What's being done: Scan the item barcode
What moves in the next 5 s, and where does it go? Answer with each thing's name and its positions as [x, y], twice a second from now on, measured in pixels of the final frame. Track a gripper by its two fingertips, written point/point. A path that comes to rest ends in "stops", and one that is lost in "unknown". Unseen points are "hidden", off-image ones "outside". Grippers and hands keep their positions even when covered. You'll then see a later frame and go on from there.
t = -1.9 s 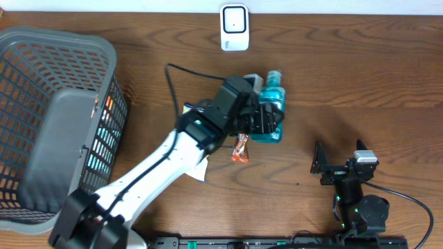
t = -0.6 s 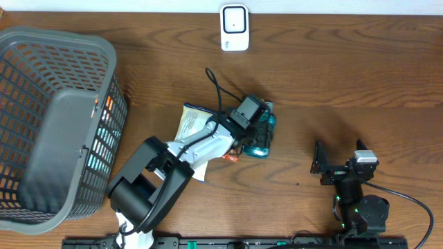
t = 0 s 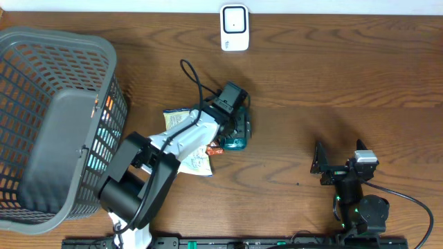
mint green packet: [101, 145] [101, 145] hidden [101, 145] [101, 145] [101, 146] [98, 151] [97, 154] [91, 154] [83, 154] [82, 155]
robot's left gripper: [223, 130]/[248, 130] [228, 110]/[261, 113] [131, 73]/[173, 64] [33, 111]/[53, 75] [68, 143]/[80, 110] [78, 151]/[93, 121] [90, 159]/[107, 131] [95, 146]/[96, 144] [65, 138]/[65, 137] [54, 162]/[67, 138] [65, 156]/[86, 140]

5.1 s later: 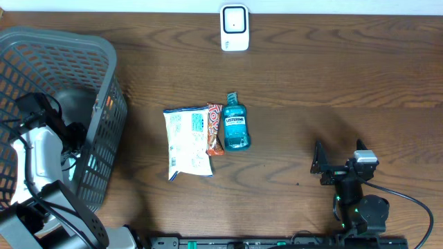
mint green packet: [82, 156] [81, 156] [78, 155] [54, 129] [55, 78] [156, 70] [235, 79] [264, 101] [277, 120] [265, 121] [264, 121]
robot's left gripper: [64, 156]/[86, 142] [67, 165]/[97, 149] [79, 155]/[82, 154] [36, 117]/[40, 115] [35, 67]/[39, 64] [167, 59]/[171, 60] [241, 71]/[244, 73] [289, 97]/[291, 99] [271, 117]/[274, 119] [250, 115]/[274, 123] [251, 102]/[282, 111]

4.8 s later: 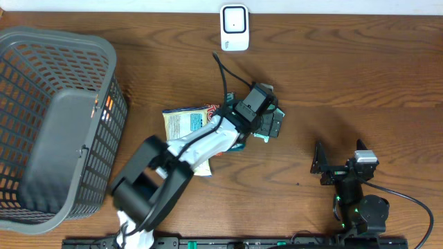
small orange tissue pack: [104, 108] [104, 108] hidden [104, 108] [104, 108] [99, 103] [93, 98] [49, 61] [171, 69] [255, 112] [272, 125]
robot's left gripper: [249, 113]/[278, 121] [230, 84]/[267, 92] [109, 52]/[152, 41] [39, 97]/[75, 72] [64, 121]/[93, 101] [80, 120]/[111, 114] [89, 113]/[95, 112] [45, 72]/[53, 69] [173, 75]/[180, 76] [252, 124]/[257, 126] [276, 147]/[280, 149]

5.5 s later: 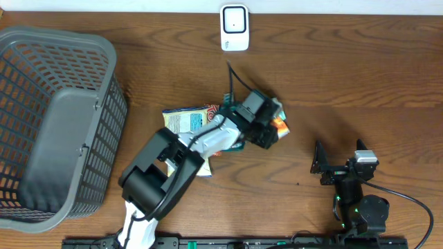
blue mouthwash bottle: [230, 124] [222, 122] [214, 120] stops
white snack bag: [186, 142] [180, 143] [174, 144] stops
red-orange candy bar: [213, 130] [205, 130] [198, 129] stops
mint green packet: [267, 116] [263, 106] [260, 96] stops
small orange tissue pack: [278, 129] [265, 123] [253, 118] stops
robot's left gripper: [265, 133]/[276, 139] [230, 86]/[259, 99] outside/[234, 19] [106, 34]/[166, 55] [45, 114]/[121, 134] [63, 188]/[137, 218] [24, 230]/outside outside [33, 177]/[104, 179] [73, 157]/[128, 160] [136, 138]/[176, 158]

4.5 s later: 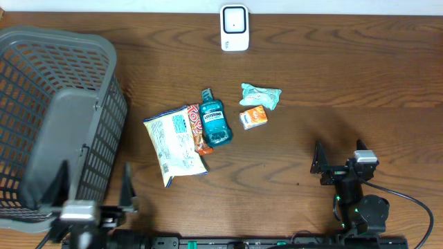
small orange tissue pack: [253, 118] [253, 118] [253, 118] [253, 118] [253, 118] [253, 118] [253, 118] [253, 117] [250, 117] [248, 117] [246, 123]
robot's left gripper: [73, 157]/[128, 160] [136, 138]/[176, 158] [127, 137]/[165, 144] [129, 140]/[164, 144] stops
robot's right gripper: [321, 141]/[357, 141] [321, 140]/[356, 141] [323, 139]/[354, 143] [310, 143]/[338, 141] [302, 148]/[328, 143] [309, 132]/[339, 137] [284, 118]/[314, 125] [256, 116]/[282, 119] [252, 116]/[270, 121] [251, 113]/[258, 118] [251, 117]/[251, 117]

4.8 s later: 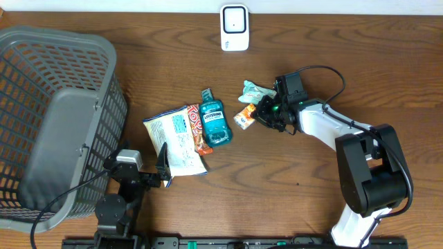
small orange tissue pack: [246, 116] [246, 134] [245, 151] [244, 173] [239, 174] [239, 142] [238, 87] [238, 51] [236, 29] [243, 26] [281, 14]
robot's right gripper: [254, 116]/[254, 116] [242, 117]/[242, 117] [247, 147]/[247, 147] [246, 166]/[246, 166] [242, 172]/[242, 172] [238, 132]/[238, 132] [247, 66]/[247, 66] [251, 13]/[251, 13] [244, 10]/[244, 10] [260, 16]/[260, 16] [352, 40]/[352, 40]

